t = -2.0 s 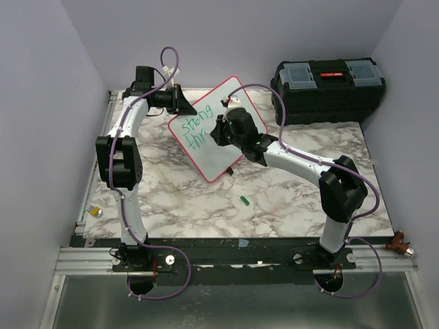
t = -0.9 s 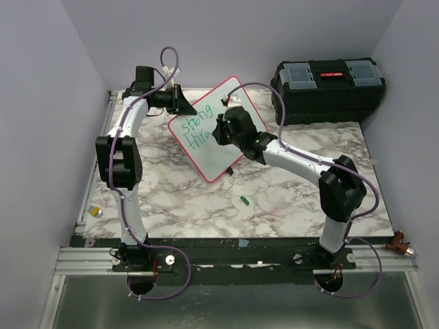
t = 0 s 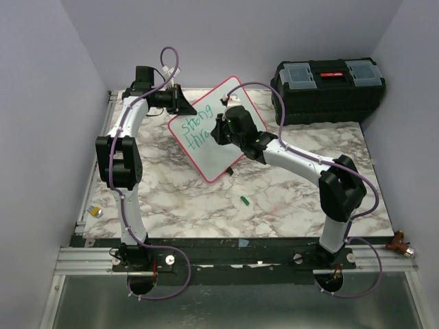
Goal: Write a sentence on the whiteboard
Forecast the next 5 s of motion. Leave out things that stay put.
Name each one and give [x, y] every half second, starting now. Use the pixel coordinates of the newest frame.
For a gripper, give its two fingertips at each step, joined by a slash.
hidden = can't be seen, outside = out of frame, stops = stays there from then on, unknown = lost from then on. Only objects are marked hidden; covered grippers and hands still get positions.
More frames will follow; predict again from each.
white marker with green tip: [214, 134] [216, 130] [215, 130] [216, 132] [218, 135] [219, 134] [218, 132] [220, 134] [221, 136] [225, 131] [226, 129]
robot's right gripper: [212, 133]/[213, 133] [214, 129]/[216, 128] [214, 128]/[215, 128] [214, 130]/[215, 130] [217, 134]/[218, 134] [218, 132]/[219, 131] [216, 127]/[217, 127] [218, 133]/[219, 133] [219, 134]/[220, 134] [224, 129]/[225, 128] [226, 127]/[227, 127]

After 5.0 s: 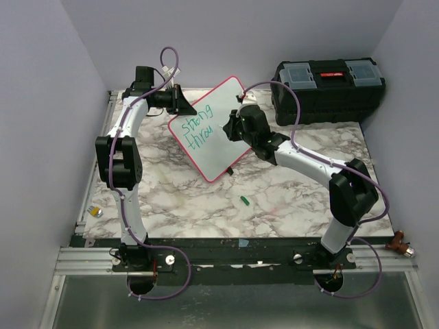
white marker with green tip: [226, 129] [223, 127] [221, 127] [222, 129] [222, 129] [222, 125] [226, 135] [225, 136] [224, 131] [234, 119] [233, 124]
robot's right gripper: [225, 127]/[227, 127] [222, 124]/[224, 124] [219, 125]/[221, 125] [220, 130]/[221, 129] [221, 126]/[223, 126] [221, 124]/[222, 124] [224, 135]/[225, 134] [223, 135]/[224, 135] [223, 129]/[225, 128] [234, 118]/[236, 118] [231, 123]/[233, 122]

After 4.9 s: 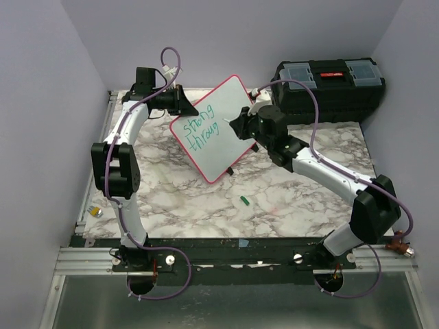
white marker with green tip: [233, 124] [234, 124] [231, 124] [229, 121] [230, 124] [231, 128] [233, 128] [235, 127] [237, 128] [241, 126] [244, 128]
robot's right gripper: [232, 122]/[233, 121] [233, 122]/[234, 122] [229, 124]/[230, 124] [228, 120]/[229, 120] [230, 128]/[231, 128] [230, 130]/[232, 130] [229, 124]/[230, 124] [233, 122]/[234, 121] [235, 126]/[237, 126] [240, 126]/[241, 126] [244, 126]/[245, 126]

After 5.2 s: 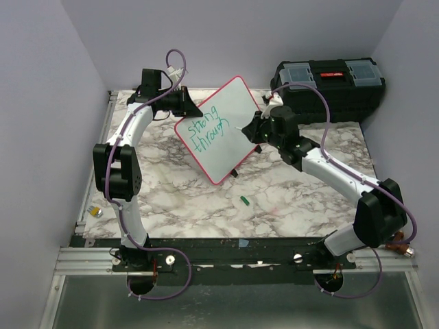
white marker with green tip: [245, 131] [240, 142] [227, 158] [221, 160] [218, 159] [216, 158] [216, 161] [219, 162] [222, 164] [221, 169] [217, 158]
robot's right gripper: [244, 130]/[245, 129] [239, 140]/[241, 140] [226, 157]/[227, 157] [220, 162]/[221, 161] [216, 157]/[217, 157] [215, 157]/[216, 157] [215, 161]/[216, 160] [218, 160]/[219, 160] [222, 163]/[223, 163] [219, 168]/[220, 167] [215, 157]/[216, 156]

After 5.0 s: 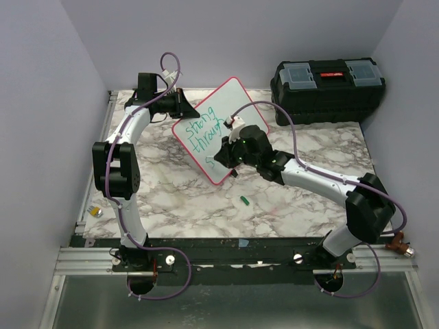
white marker with green tip: [217, 158] [220, 156] [219, 156] [219, 156] [220, 154] [220, 150] [217, 148] [220, 154] [225, 162] [227, 166] [227, 159]
robot's right gripper: [215, 157]/[216, 156] [219, 154]/[220, 154] [218, 155]/[219, 155] [219, 154]/[220, 154] [221, 149]/[222, 148] [219, 150]/[220, 149] [215, 146]/[216, 145] [219, 152]/[220, 152] [224, 162]/[225, 161] [227, 164]/[228, 164] [226, 156]/[227, 156]

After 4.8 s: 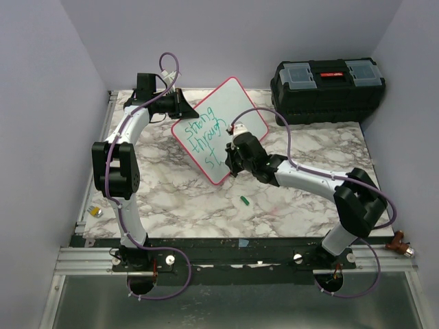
white marker with green tip: [228, 162] [226, 154] [224, 150] [224, 149] [228, 155] [229, 157] [226, 151] [224, 146] [226, 141] stops
robot's right gripper: [227, 161]/[229, 160] [224, 152]/[225, 151] [222, 144]/[223, 144] [222, 146]/[223, 145] [227, 154]/[229, 154] [229, 158]/[230, 157] [224, 149]/[225, 149] [224, 145]/[225, 145] [226, 139]/[227, 138] [228, 137]/[230, 137] [227, 141]/[228, 141]

